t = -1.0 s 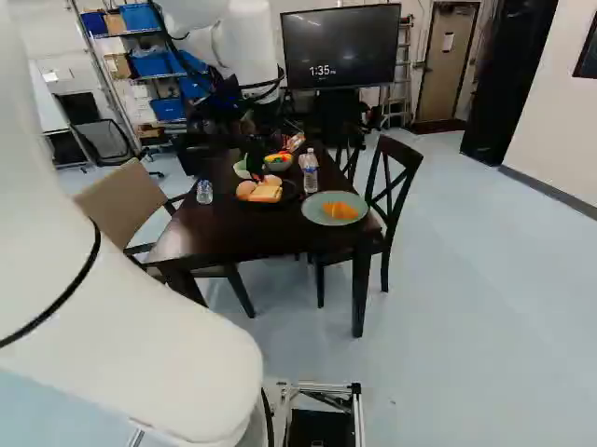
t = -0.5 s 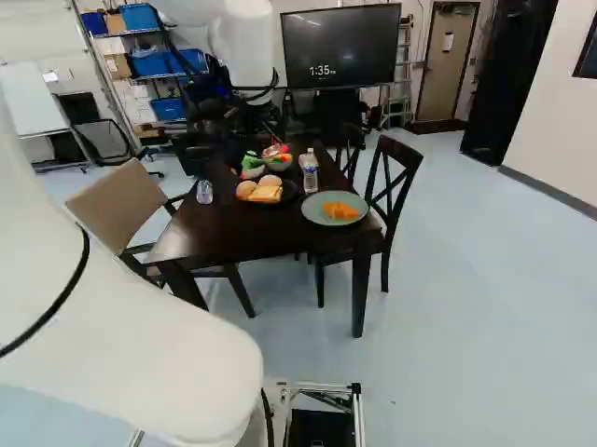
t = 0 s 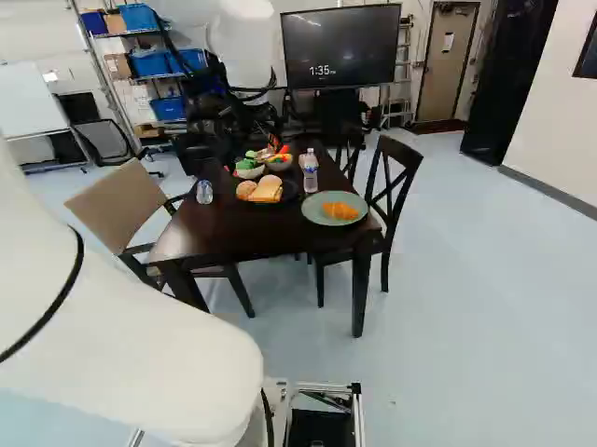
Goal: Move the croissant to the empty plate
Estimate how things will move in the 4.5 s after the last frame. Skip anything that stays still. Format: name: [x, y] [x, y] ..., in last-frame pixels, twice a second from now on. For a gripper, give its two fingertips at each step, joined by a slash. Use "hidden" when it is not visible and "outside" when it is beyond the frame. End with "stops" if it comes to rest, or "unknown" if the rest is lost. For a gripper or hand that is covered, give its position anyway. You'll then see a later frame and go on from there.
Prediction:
small pink and white packet: [265, 154] [264, 159] [254, 178] [249, 199] [252, 215] [251, 237] [245, 255] [234, 264] hidden hidden
black robot gripper: [229, 171]/[271, 149] [235, 177]/[271, 154] [240, 183]/[271, 167] [245, 195]/[281, 174] [251, 210]/[297, 175] [252, 231]/[305, 185] [249, 249]/[305, 197] [240, 260]/[301, 207] [228, 267]/[292, 215] [223, 272]/[286, 221]

